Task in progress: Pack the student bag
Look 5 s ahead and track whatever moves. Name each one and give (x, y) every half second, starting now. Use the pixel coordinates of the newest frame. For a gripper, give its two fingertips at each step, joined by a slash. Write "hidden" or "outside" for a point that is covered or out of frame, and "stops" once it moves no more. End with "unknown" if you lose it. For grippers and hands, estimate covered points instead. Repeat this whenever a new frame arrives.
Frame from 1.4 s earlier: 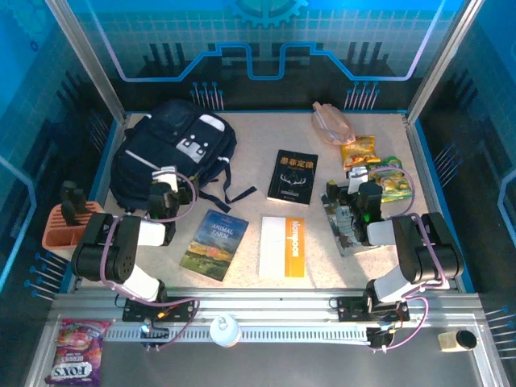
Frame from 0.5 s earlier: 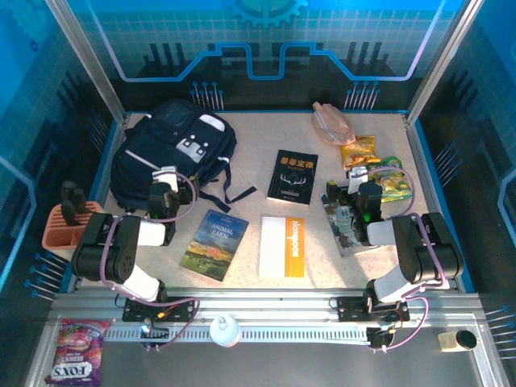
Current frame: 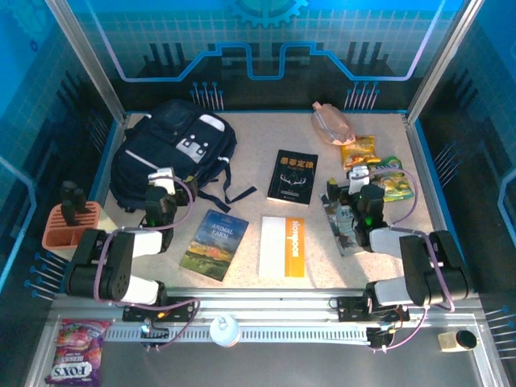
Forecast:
navy blue backpack: (173, 155) (173, 155) (173, 155) (173, 155) (173, 155) (200, 154) (233, 153) (240, 152) (238, 150) (234, 145) (232, 144)
left gripper: (192, 178)/(189, 183) (195, 173)/(191, 183) (198, 168)/(193, 182) (201, 164)/(196, 182) (202, 168)/(196, 186) (212, 173)/(204, 191) (221, 165)/(213, 184) (237, 176)/(230, 192) (250, 189)/(245, 203) (254, 180)/(250, 189) (251, 171)/(248, 177)
right gripper: (331, 181)/(334, 187) (293, 173)/(297, 181) (255, 165)/(260, 174) (218, 157)/(223, 168) (219, 162)/(222, 167) (243, 163)/(245, 168) (268, 169)/(273, 179) (269, 177)/(272, 183) (263, 168)/(266, 173) (258, 156)/(261, 161) (256, 151)/(259, 156)

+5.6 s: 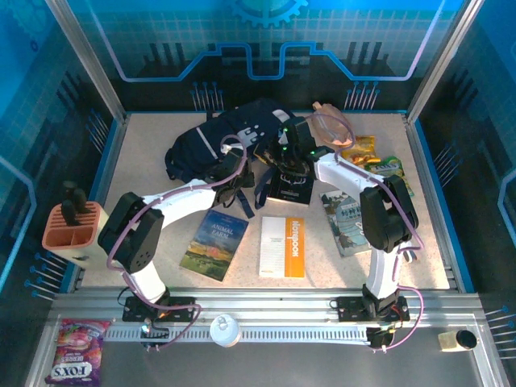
navy blue backpack: (231, 143) (231, 144) (231, 145) (231, 144) (234, 146) (239, 147) (245, 148) (247, 149) (250, 151) (253, 152) (254, 154)
left gripper: (251, 168)/(248, 174) (235, 180)/(233, 185) (220, 192)/(218, 197) (224, 191)/(222, 195) (221, 194)/(219, 199) (230, 194)/(227, 199) (243, 192)/(239, 199) (245, 193)/(242, 199) (233, 193)/(230, 198) (231, 194)/(228, 199) (241, 197)/(238, 202)
right gripper: (256, 151)/(259, 156) (258, 153)/(261, 158) (260, 156)/(264, 160) (262, 154)/(265, 159) (265, 157)/(268, 161) (265, 161)/(273, 173) (264, 167)/(278, 186) (258, 176)/(267, 189) (261, 178)/(265, 184) (264, 179)/(271, 188) (263, 184)/(277, 199)

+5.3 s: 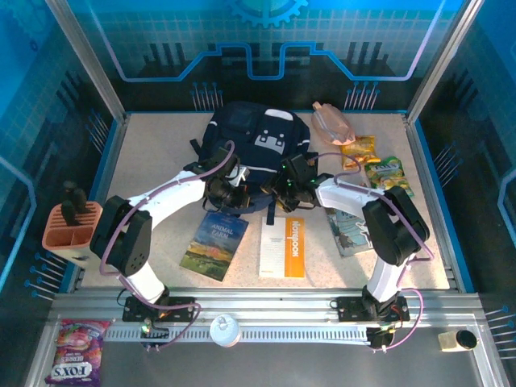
navy blue backpack: (255, 155) (249, 153) (244, 151) (240, 152) (241, 152) (241, 152) (240, 152) (240, 151) (239, 150) (230, 148) (228, 150)
left gripper: (248, 198)/(244, 203) (234, 194)/(231, 199) (221, 190)/(218, 195) (230, 193)/(227, 198) (233, 191)/(231, 196) (229, 189)/(227, 194) (223, 186)/(221, 191) (211, 177)/(209, 182) (199, 169)/(197, 174) (193, 150)/(189, 160) (206, 150)/(193, 168)
right gripper: (263, 187)/(281, 206) (263, 179)/(273, 191) (263, 172)/(266, 177) (271, 164)/(285, 181) (255, 177)/(281, 202) (260, 180)/(274, 193) (265, 181)/(268, 186) (265, 177)/(268, 182) (265, 173)/(268, 178) (239, 175)/(243, 180) (260, 158)/(268, 168)

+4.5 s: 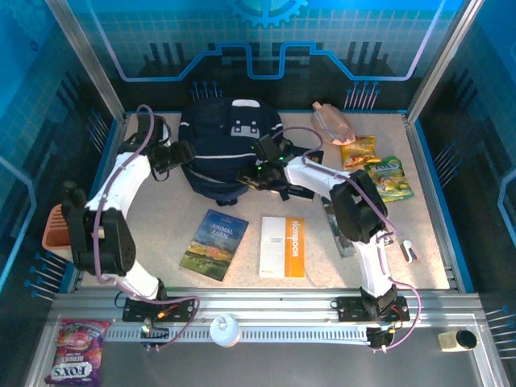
black book with gold title: (297, 173) (297, 173) (297, 173) (307, 182) (315, 189) (315, 189) (315, 189) (315, 189) (318, 188) (313, 183) (301, 175)
grey-green illustrated book: (356, 219) (356, 219) (356, 219) (365, 225) (373, 229) stops
left gripper: (193, 150)/(189, 160) (206, 150)/(193, 168) (236, 159)/(219, 175) (256, 161)/(240, 176) (278, 164)/(263, 179) (297, 179)/(285, 192) (301, 189)/(290, 203) (302, 193)/(292, 207) (308, 193)/(299, 204) (311, 190)/(305, 199) (301, 183)/(297, 190)
right gripper: (239, 175)/(243, 180) (260, 158)/(268, 168) (279, 158)/(283, 165) (290, 172)/(295, 179) (305, 179)/(311, 187) (322, 174)/(329, 186) (324, 178)/(333, 191) (323, 179)/(335, 192) (323, 178)/(337, 193) (324, 176)/(337, 193) (323, 173)/(337, 191)

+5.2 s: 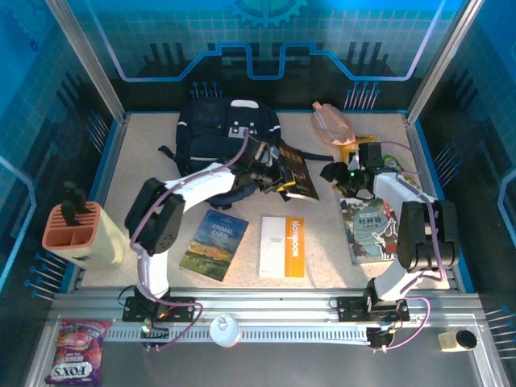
navy blue backpack: (228, 150) (228, 150) (228, 150) (228, 150) (228, 150) (228, 151) (233, 154) (237, 156) stops
black book with gold title: (293, 170) (245, 143) (243, 145) (244, 144) (256, 144) (284, 145) (308, 148) (322, 149) (324, 155) stops
left gripper: (293, 179)/(290, 185) (245, 150)/(244, 157) (245, 152)/(244, 159) (247, 150)/(246, 158) (250, 156)/(247, 165) (259, 172)/(250, 183) (282, 179)/(265, 190) (289, 176)/(271, 184) (269, 174)/(258, 180) (264, 177)/(256, 182) (263, 179)/(258, 183)
right gripper: (322, 172)/(337, 189) (307, 156)/(315, 176) (270, 151)/(275, 174) (261, 148)/(264, 163) (270, 151)/(273, 158) (295, 153)/(299, 159) (317, 155)/(321, 161) (332, 158)/(335, 165) (333, 163)/(337, 170) stops

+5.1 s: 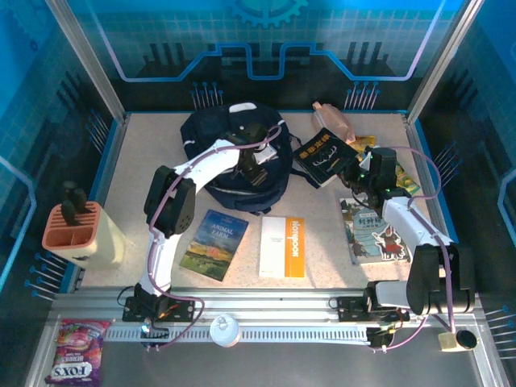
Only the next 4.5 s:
black book with gold title: (324, 156) (329, 158) (333, 159) (309, 156) (285, 154) (261, 148) hidden hidden hidden hidden
left gripper: (262, 179)/(258, 183) (259, 174)/(255, 178) (256, 169)/(252, 173) (257, 160)/(253, 163) (258, 151)/(254, 154) (258, 146)/(254, 149) (256, 144)/(252, 147) (250, 142)/(246, 145) (250, 149)/(243, 158) (245, 151)/(234, 165)
right gripper: (334, 164)/(338, 171) (337, 166)/(341, 173) (341, 168)/(345, 175) (317, 164)/(321, 171) (294, 160)/(297, 166) (271, 153)/(274, 159) (260, 152)/(263, 161) (262, 146)/(263, 161) (279, 162)/(283, 175) (283, 196)/(287, 208)

